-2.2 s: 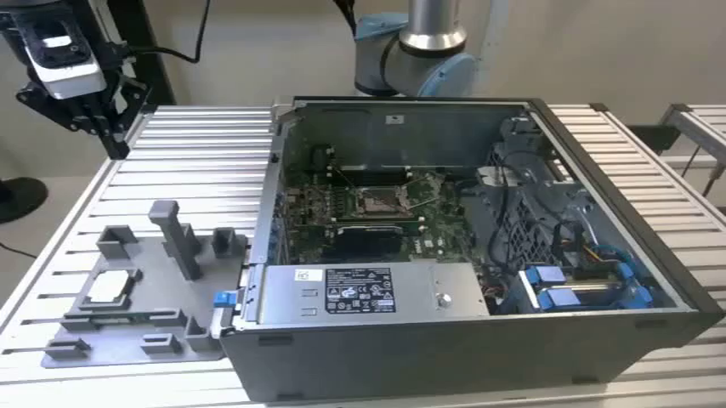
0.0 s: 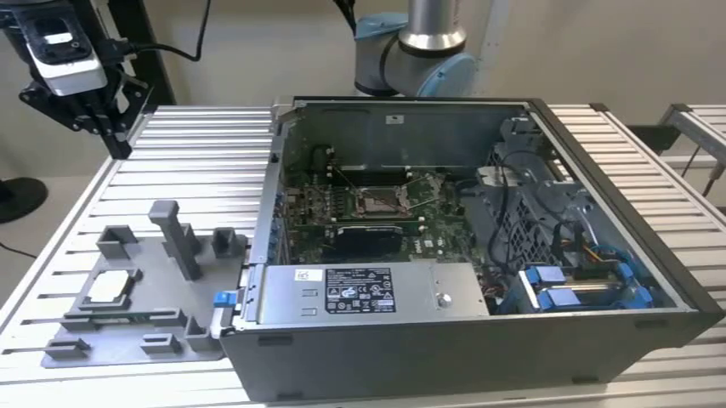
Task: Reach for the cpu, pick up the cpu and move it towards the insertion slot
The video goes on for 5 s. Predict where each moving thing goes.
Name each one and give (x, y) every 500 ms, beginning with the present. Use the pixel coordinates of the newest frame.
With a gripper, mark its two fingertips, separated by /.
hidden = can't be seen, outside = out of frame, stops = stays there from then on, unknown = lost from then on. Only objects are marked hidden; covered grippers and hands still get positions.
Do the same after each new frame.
gripper: (121, 152)/(121, 152) (121, 152)/(121, 152) (120, 152)/(120, 152) (108, 153)/(108, 153) (95, 158)/(95, 158) (88, 163)/(88, 163) (83, 168)/(83, 168) (75, 170)/(75, 170) (66, 171)/(66, 171) stops

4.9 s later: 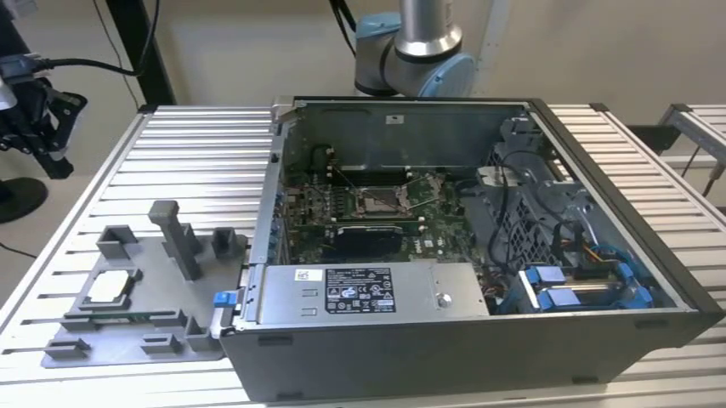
gripper: (61, 171)/(61, 171) (95, 161)/(13, 164) (94, 161)/(13, 164) (94, 161)/(13, 164) (94, 162)/(13, 164) (95, 163)/(14, 166) (96, 165)/(16, 168) (97, 167)/(17, 170) (98, 169)/(19, 172) stops

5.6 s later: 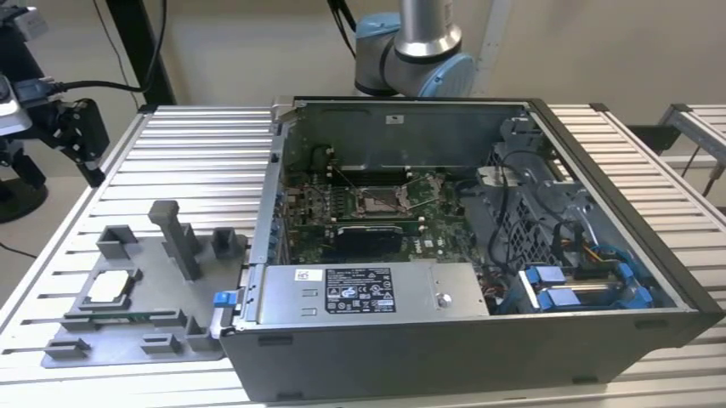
gripper: (102, 174)/(24, 177) (102, 174)/(24, 177) (103, 175)/(24, 178) (104, 178)/(27, 181) (106, 181)/(29, 184) (107, 184)/(31, 187) (109, 186)/(33, 189) (110, 189)/(34, 192) (111, 191)/(36, 194) stops

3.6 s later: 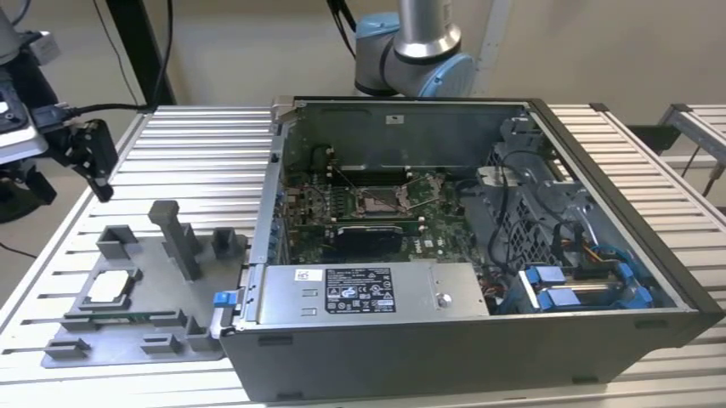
gripper: (110, 189)/(35, 192) (111, 191)/(36, 194) (112, 193)/(38, 196) (113, 195)/(39, 198) (114, 197)/(41, 200) (116, 199)/(42, 202) (117, 201)/(43, 204) (118, 203)/(45, 206) (119, 205)/(46, 208) stops

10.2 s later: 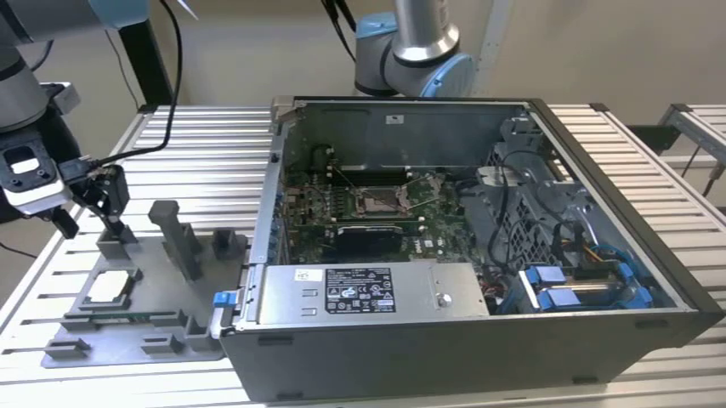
gripper: (123, 223)/(53, 226) (123, 223)/(53, 226) (124, 226)/(54, 230) (124, 230)/(55, 234) (125, 234)/(56, 237) (125, 235)/(56, 238) (126, 235)/(57, 239) (127, 237)/(58, 241) (128, 242)/(60, 246) (129, 247)/(61, 251) (129, 255)/(60, 259)

